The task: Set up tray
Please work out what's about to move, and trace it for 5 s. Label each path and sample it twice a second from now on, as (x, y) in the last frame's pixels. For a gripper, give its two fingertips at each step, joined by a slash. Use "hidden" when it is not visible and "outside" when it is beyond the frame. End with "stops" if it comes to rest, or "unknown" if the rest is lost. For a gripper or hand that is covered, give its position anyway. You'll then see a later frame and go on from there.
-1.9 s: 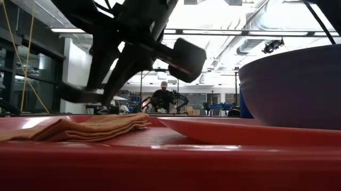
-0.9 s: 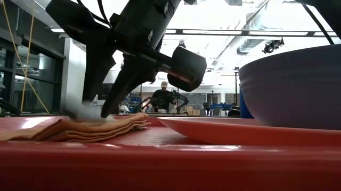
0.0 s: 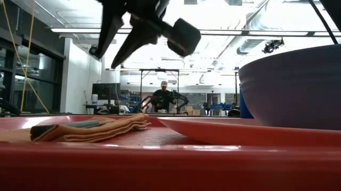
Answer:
robot's left gripper: outside outside outside outside (52, 10)/(53, 8) (38, 51)/(41, 51) (47, 60)/(50, 57) (58, 68)/(59, 61) (32, 103)/(39, 100) (23, 116)/(29, 116) (29, 126)/(34, 126)
robot's right gripper: (98, 60)/(107, 66) (103, 57)/(104, 57) outside outside (266, 10)/(266, 10) (270, 15)/(270, 15) (270, 13)/(270, 13) (274, 7)/(274, 7) outside stops

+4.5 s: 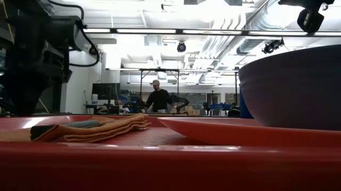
fork with striped handle: hidden hidden hidden hidden hidden (101, 46) (65, 41) (45, 54) (46, 67) (46, 81) (61, 85)
robot's left gripper: (23, 116)/(29, 116) (29, 126)/(34, 126) (27, 128)/(31, 129) (43, 122)/(43, 122) (83, 90)/(84, 89) (106, 46)/(107, 44) (73, 42)/(73, 41) (54, 56)/(55, 56) (59, 60)/(60, 60) (53, 82)/(55, 82) (72, 85)/(73, 85)

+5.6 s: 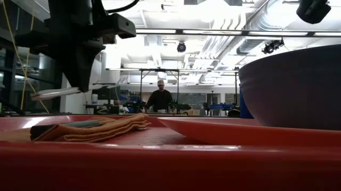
knife with black and grey handle: (65, 127) (65, 127) (65, 127) (65, 127) (65, 127) (65, 127) (71, 128) (85, 128) (100, 129) (110, 129) (113, 129)
fork with striped handle: (72, 91) (53, 73) (35, 56) (34, 60) (42, 80) (49, 100) (60, 115) (77, 120) (93, 125) (96, 126) (97, 126)
folded orange napkin: (83, 131) (83, 131) (83, 131) (83, 131) (83, 131) (83, 131) (85, 131) (91, 131) (97, 131) (102, 131) (103, 132)
robot's left gripper: (82, 92)/(84, 92) (86, 90)/(88, 90) (65, 43)/(67, 43) outside (49, 103)/(51, 104) (48, 111)/(50, 112) (63, 125)/(65, 126) (82, 130)/(84, 131) (95, 127)/(101, 128) (85, 118)/(108, 125) (101, 74)/(119, 80)

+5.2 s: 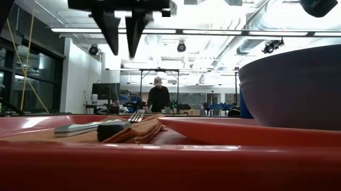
spoon with teal handle: hidden hidden hidden hidden hidden hidden hidden hidden hidden (84, 90) (78, 69)
robot's left gripper: (114, 57)/(130, 59) (85, 59)/(95, 63) (93, 87)/(99, 89) (92, 98)/(98, 98) (72, 110)/(80, 111) (75, 111)/(84, 112) (67, 115)/(76, 117) (66, 121)/(75, 123) (71, 122)/(72, 122) (86, 108)/(87, 108) (96, 61)/(97, 60)

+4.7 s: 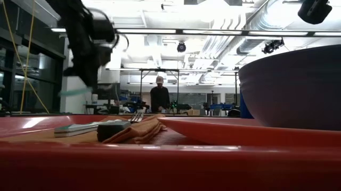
spoon with teal handle: (84, 90) (74, 55) (67, 32) (72, 57) (93, 86) (68, 109) (71, 119) (65, 124) (76, 116) (68, 114) (76, 126)
robot's left gripper: (95, 89)/(96, 89) (96, 47)/(97, 46) (78, 33)/(80, 31) (88, 58)/(90, 56) (108, 82)/(111, 82) (91, 106)/(94, 106) (94, 115)/(97, 115) (93, 123)/(96, 123) (101, 114)/(104, 114) (91, 113)/(94, 114) (98, 122)/(101, 123)

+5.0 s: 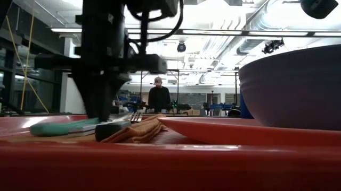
knife with black and grey handle: (111, 129) (107, 130) (118, 131) (122, 131) stops
fork with striped handle: (103, 126) (113, 124) stops
spoon with teal handle: (76, 126) (72, 127) (80, 126) stops
folded orange napkin: (103, 132) (103, 132) (109, 132) stops
robot's left gripper: (98, 122)/(101, 123) (95, 127)/(100, 128) (93, 128)/(115, 130) (95, 93)/(114, 95) (124, 36)/(136, 35) (121, 14)/(129, 13) (101, 3)/(106, 1) (81, 12)/(85, 11) (79, 13)/(80, 11) (71, 7)/(70, 4) (65, 5)/(61, 1)
robot's right gripper: outside outside outside outside outside outside (240, 22)/(240, 22) outside (153, 30)/(153, 30) (116, 46)/(116, 46) (102, 24)/(102, 24)

